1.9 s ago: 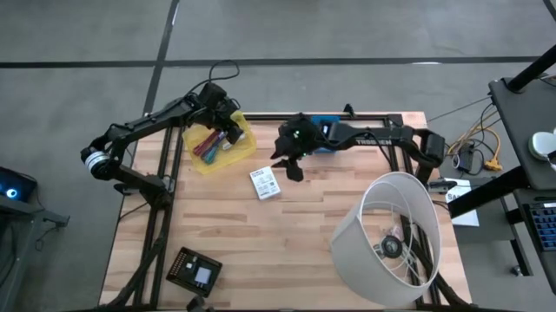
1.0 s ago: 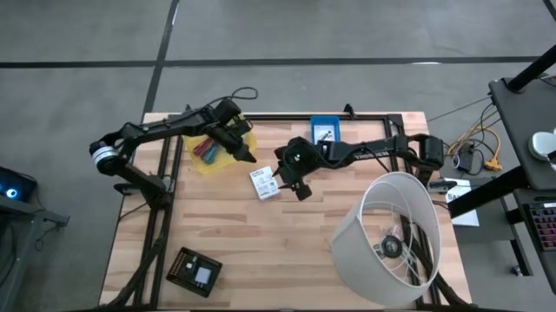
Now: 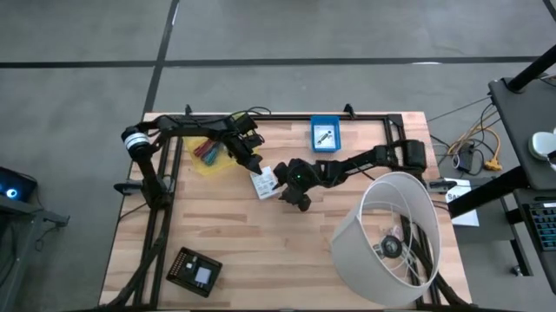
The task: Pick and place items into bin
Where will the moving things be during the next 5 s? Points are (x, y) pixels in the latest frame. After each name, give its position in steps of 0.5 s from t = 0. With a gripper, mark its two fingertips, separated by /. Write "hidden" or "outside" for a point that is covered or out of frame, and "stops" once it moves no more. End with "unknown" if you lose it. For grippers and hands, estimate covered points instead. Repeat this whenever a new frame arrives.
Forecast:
small white labeled box: (265, 183) (262, 179) (260, 177) (260, 177) (260, 177) (261, 177) (270, 184) (282, 193) (287, 196) stops
robot's left gripper: (256, 170)/(260, 172) (257, 174)/(261, 177) (257, 176)/(262, 180) (263, 168)/(267, 171) (265, 158)/(269, 162) (265, 158)/(269, 161) (265, 158)/(269, 161) (264, 159)/(268, 162) (265, 165)/(270, 168) (265, 172)/(272, 175) (263, 181)/(271, 184)
robot's right gripper: (278, 198)/(273, 189) (270, 191)/(265, 183) (274, 191)/(269, 183) (272, 190)/(267, 181) (273, 185)/(270, 177) (278, 186)/(277, 184) (286, 191)/(286, 191) (305, 198)/(305, 198) (304, 198)/(304, 197) (307, 202)/(299, 195) (301, 205)/(292, 199)

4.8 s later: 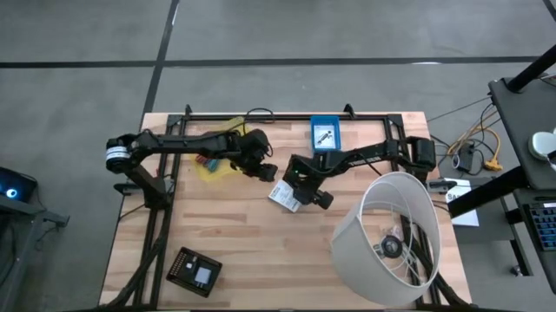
robot's left gripper: (265, 176)/(273, 179) (262, 186)/(271, 189) (262, 189)/(272, 191) (266, 188)/(270, 189) (272, 187)/(272, 187) (267, 191)/(268, 191) (271, 198)/(272, 198) (272, 198)/(272, 199) (273, 199)/(274, 199) (277, 198)/(277, 198) (279, 197)/(279, 197)

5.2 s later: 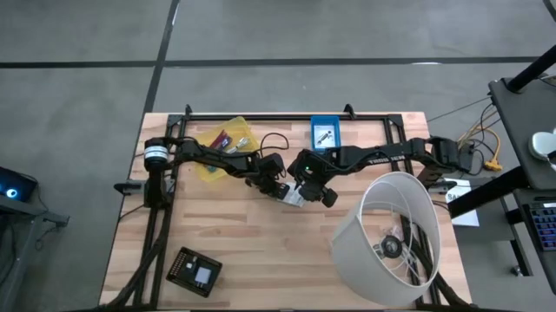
small white labeled box: (292, 194) (289, 192) (290, 194) (291, 195) (294, 196) (300, 198) (306, 201) (308, 201) (305, 203) (308, 205) (306, 207)
robot's left gripper: (279, 197)/(280, 197) (280, 197)/(281, 197) (284, 199)/(284, 199) (284, 199)/(285, 199) (284, 199)/(284, 199) (284, 200)/(284, 200) (288, 198)/(289, 198) (291, 195)/(291, 195) (291, 196)/(291, 196) (291, 207)/(292, 207) (289, 210)/(289, 210)
robot's right gripper: (303, 196)/(295, 189) (296, 191)/(288, 183) (295, 191)/(287, 183) (294, 190)/(286, 181) (294, 190)/(286, 181) (301, 192)/(293, 183) (329, 200)/(320, 193) (327, 203)/(318, 196) (322, 204)/(314, 197) (323, 204)/(315, 197) (327, 206)/(319, 200)

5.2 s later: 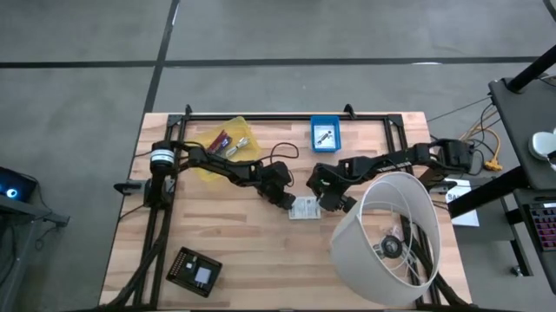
robot's left gripper: (285, 211)/(286, 211) (280, 213)/(280, 213) (277, 213)/(277, 213) (274, 214)/(274, 214) (273, 214)/(273, 214) (274, 214)/(274, 214) (274, 215)/(274, 215) (277, 216)/(277, 216) (281, 216)/(281, 216) stops
robot's right gripper: (326, 208)/(317, 202) (322, 210)/(314, 203) (318, 207)/(310, 200) (322, 210)/(313, 204) (316, 212)/(307, 207) (308, 213)/(300, 208) (308, 208)/(300, 202) (306, 211)/(298, 204) (302, 211)/(294, 203) (299, 208)/(291, 200) (297, 207)/(290, 200)

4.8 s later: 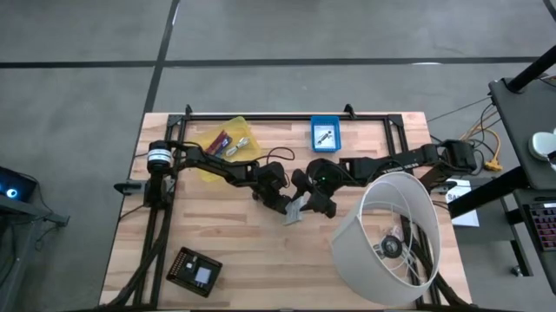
robot's right gripper: (298, 208)/(290, 200) (297, 207)/(289, 199) (297, 207)/(289, 199) (297, 207)/(290, 199) (325, 222)/(315, 216) (324, 228)/(315, 223) (312, 228)/(303, 223) (311, 225)/(309, 224) (312, 220)/(312, 220) (306, 211)/(306, 211) (303, 212)/(303, 212)

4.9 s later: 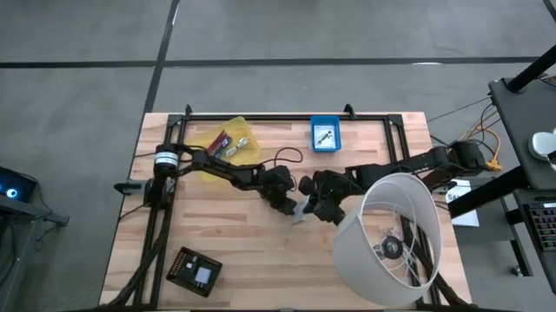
small white labeled box: (301, 211) (301, 210) (302, 210) (302, 210) (302, 210) (303, 210) (304, 209) (305, 209) (305, 211) (305, 210) (303, 196)
robot's left gripper: (290, 217)/(290, 217) (298, 214)/(298, 214) (300, 214)/(300, 214) (300, 214)/(300, 214) (300, 214)/(300, 214) (300, 214)/(300, 214) (299, 214)/(299, 214) (299, 214)/(299, 214) (299, 214)/(299, 214) (299, 214)/(299, 214) (297, 199)/(297, 199)
robot's right gripper: (303, 212)/(303, 212) (303, 212)/(302, 212) (302, 210)/(302, 210) (302, 210)/(302, 210) (301, 210)/(301, 210) (299, 209)/(299, 209) (306, 214)/(300, 208) (309, 206)/(302, 198) (313, 206)/(308, 201) (312, 204)/(311, 203) (310, 189)/(310, 188)

